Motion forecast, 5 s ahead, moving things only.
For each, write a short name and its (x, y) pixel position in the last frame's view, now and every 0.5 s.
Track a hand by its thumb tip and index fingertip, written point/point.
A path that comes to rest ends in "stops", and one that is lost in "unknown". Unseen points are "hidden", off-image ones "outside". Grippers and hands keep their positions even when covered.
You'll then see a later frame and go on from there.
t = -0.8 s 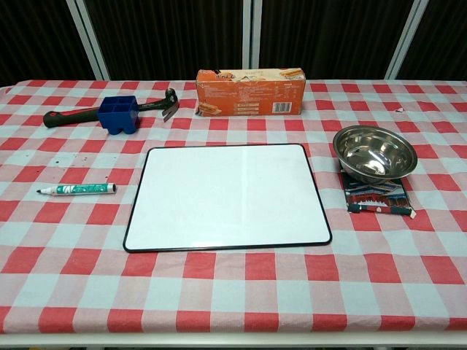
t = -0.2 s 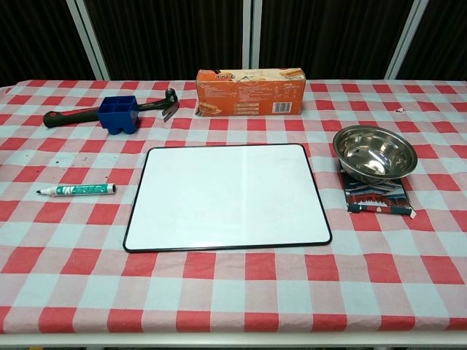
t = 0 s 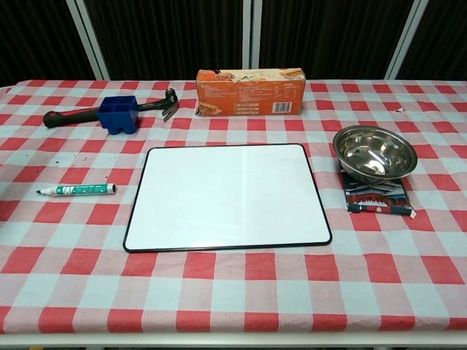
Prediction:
green and white marker: (77, 190) (77, 190) (78, 188) (78, 188) (78, 188) (101, 174) (167, 166) (191, 174) (210, 169) (225, 163) (214, 168)
left robot hand: outside (85, 172)/(99, 148) (89, 188)/(99, 170) (90, 192)/(99, 176) (92, 194)/(97, 180) (115, 177)/(117, 162) (178, 166)/(175, 155) (200, 175)/(200, 164) (220, 170)/(220, 159) (236, 163)/(234, 153) (225, 169)/(223, 158)

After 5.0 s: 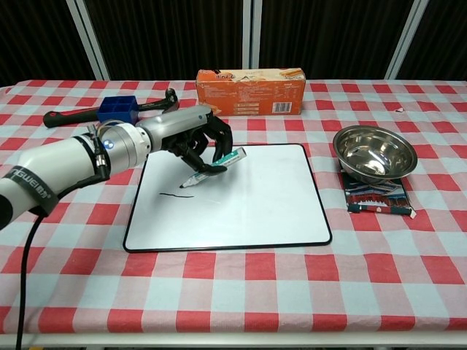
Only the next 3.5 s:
green and white marker: (214, 168) (196, 192) (206, 173) (212, 176) (243, 192) (177, 122) (84, 153) (90, 161)
left robot hand: (225, 169)/(223, 158) (208, 192)/(207, 182) (218, 173)/(216, 162) (223, 175)/(221, 165) (257, 192)/(255, 180) (190, 123)/(190, 110) (100, 159)/(104, 147) (70, 133)/(91, 84)

